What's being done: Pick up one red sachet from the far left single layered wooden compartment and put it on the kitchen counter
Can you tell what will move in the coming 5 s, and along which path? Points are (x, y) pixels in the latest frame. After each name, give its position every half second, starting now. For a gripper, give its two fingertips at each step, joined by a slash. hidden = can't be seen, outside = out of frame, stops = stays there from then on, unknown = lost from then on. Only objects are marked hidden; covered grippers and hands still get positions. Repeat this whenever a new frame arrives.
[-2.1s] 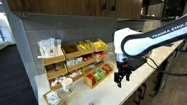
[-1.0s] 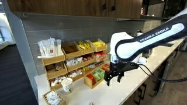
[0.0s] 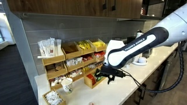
gripper: (108, 83)/(97, 81) (108, 83)/(97, 81) (107, 85)/(97, 81) (101, 84)/(92, 78) (98, 84)/(91, 77) (96, 84)/(90, 77) (96, 84)/(91, 77) (95, 83)/(91, 77) (94, 83)/(91, 78) (95, 83)/(90, 75) (93, 81)/(91, 77)

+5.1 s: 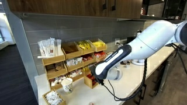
red sachet: (91, 79) (91, 79) (91, 79) (91, 78) (91, 78) (91, 78) (91, 76) (90, 73) (96, 73) (104, 73) (110, 75)
gripper: (93, 81)/(91, 77) (93, 81)/(91, 77) (93, 79)/(91, 76) (93, 78)/(92, 76) (92, 77)/(92, 77) (93, 76)/(93, 76) (93, 72)/(93, 72) (92, 69)/(92, 69) (94, 68)/(94, 68) (104, 71)/(104, 71) (111, 71)/(111, 71)

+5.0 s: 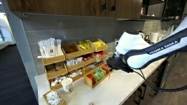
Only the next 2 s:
red sachet: (110, 75) (112, 82) (112, 87) (112, 91) (112, 92)
gripper: (111, 71)/(111, 71) (112, 77)/(112, 77) (110, 82)/(110, 82) (110, 84)/(107, 83) (112, 80)/(103, 79)

